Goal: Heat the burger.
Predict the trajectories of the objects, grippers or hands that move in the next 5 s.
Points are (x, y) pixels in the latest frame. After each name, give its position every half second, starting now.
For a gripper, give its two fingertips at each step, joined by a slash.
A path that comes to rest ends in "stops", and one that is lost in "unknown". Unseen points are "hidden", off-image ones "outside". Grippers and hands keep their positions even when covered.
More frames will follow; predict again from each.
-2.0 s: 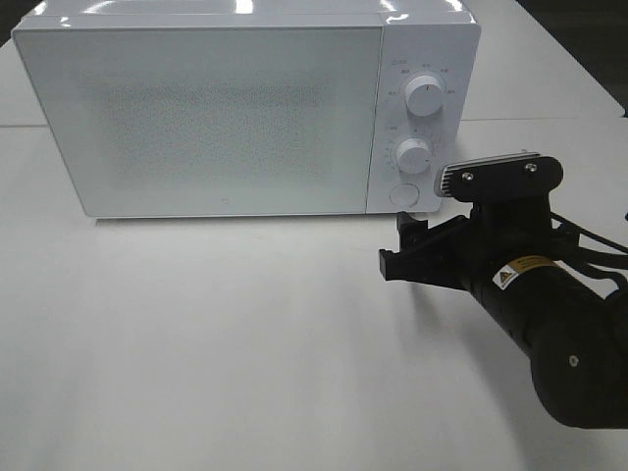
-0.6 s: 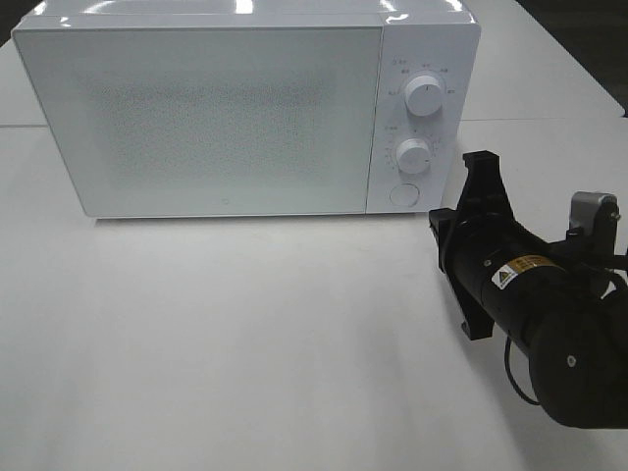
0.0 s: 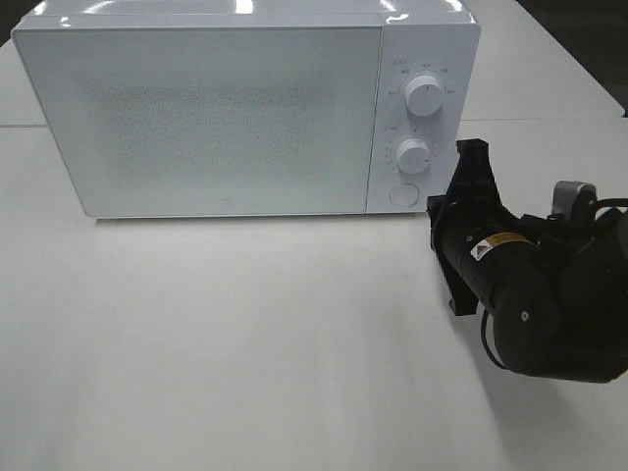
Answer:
white microwave door: (208, 121) (208, 121) (208, 121) (208, 121) (208, 121) (206, 134) (174, 182) (143, 209) stops
right gripper: (430, 198)/(430, 205) (409, 200)/(409, 206) (405, 194)/(405, 200) (402, 192)/(402, 198) (400, 191)/(400, 197) (400, 190)/(400, 196) (399, 190)/(399, 196) (400, 191)/(400, 197) (400, 197)/(401, 202) (399, 213)/(402, 218) (408, 229)/(412, 234)

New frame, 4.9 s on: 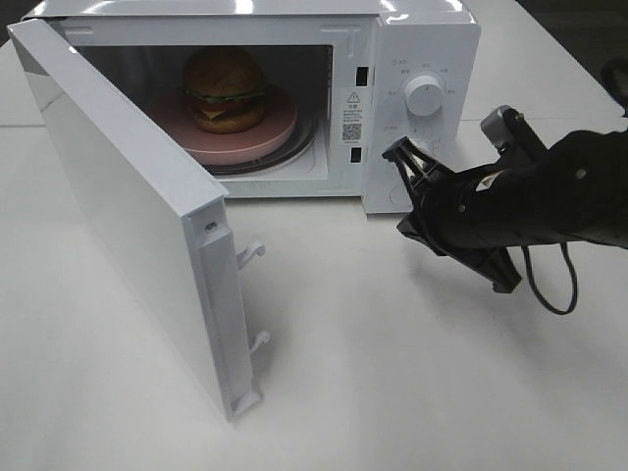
right gripper: (398, 226)/(402, 231) (444, 242)/(450, 245) (481, 237)/(497, 243) (493, 214)/(554, 236) (483, 212)/(579, 242) (446, 222)/(526, 234) (402, 218)/(467, 224) (365, 201)/(422, 212) (319, 203)/(368, 214) (284, 195)/(325, 208) (262, 195)/(297, 208)

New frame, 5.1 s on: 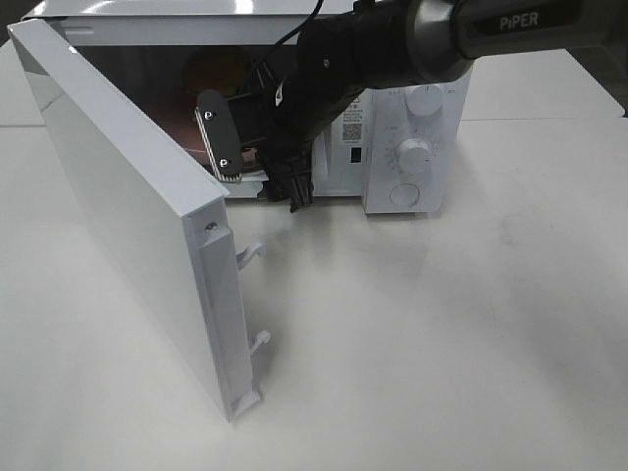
pink plate: (223, 125) (223, 125) (223, 125) (227, 127) (237, 131) (242, 138) (239, 143) (244, 153) (265, 172) (308, 202) (359, 217)
burger: (225, 89) (225, 89) (225, 89) (232, 91) (244, 94) (250, 99) (242, 103) (242, 110) (259, 126) (308, 149) (365, 157)
right gripper: (258, 195)/(291, 208) (243, 194)/(271, 206) (247, 182)/(270, 198) (238, 160)/(245, 175) (250, 161)/(254, 172) (267, 170)/(271, 180) (273, 175)/(277, 184) (285, 182)/(289, 192) (314, 202)/(317, 212) (360, 235)/(364, 246) (413, 272)/(422, 291)

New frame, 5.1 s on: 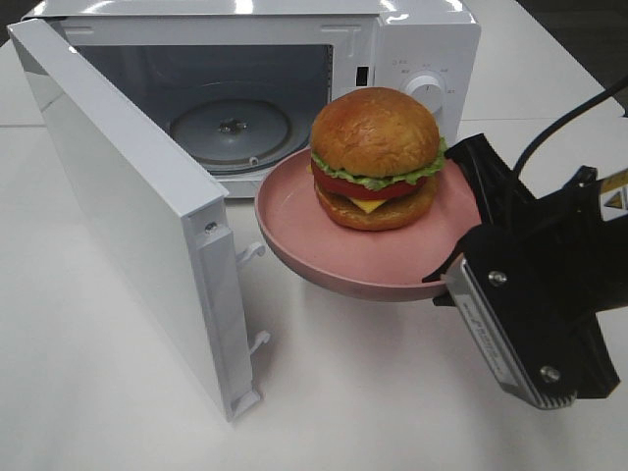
pink plate: (369, 220) (469, 227) (563, 231) (626, 224) (626, 196) (626, 245) (626, 294) (626, 325) stops
burger: (376, 159) (482, 162) (577, 167) (626, 177) hidden hidden hidden hidden hidden hidden hidden
right gripper: (424, 280)/(434, 300) (518, 294)/(527, 318) (594, 305)/(601, 332) outside (626, 255)/(626, 272) (614, 283)/(613, 300) (601, 311)/(599, 328) (593, 329)/(587, 344) (594, 331)/(581, 344) (595, 334)/(574, 343) (594, 313)/(568, 322)

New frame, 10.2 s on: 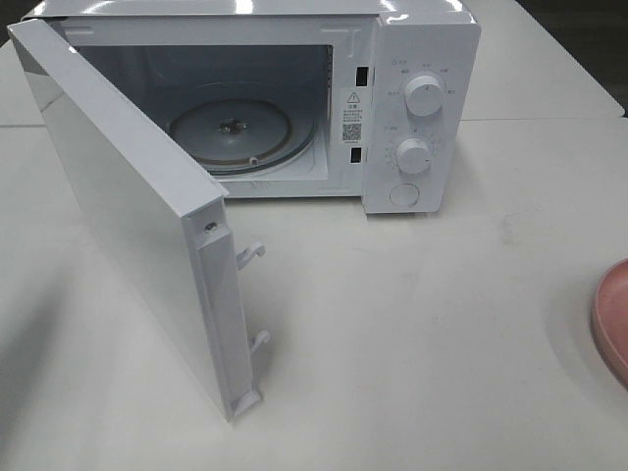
white microwave door: (140, 211) (144, 208) (167, 189) (196, 156) (207, 132) (208, 122) stops
left gripper: outside outside (122, 149)/(126, 162) (181, 133)/(187, 144) (227, 111)/(234, 118) (272, 115)/(281, 120) (282, 112)/(291, 117) (211, 171)/(267, 187) (140, 230)/(242, 257) (61, 234)/(97, 244) outside

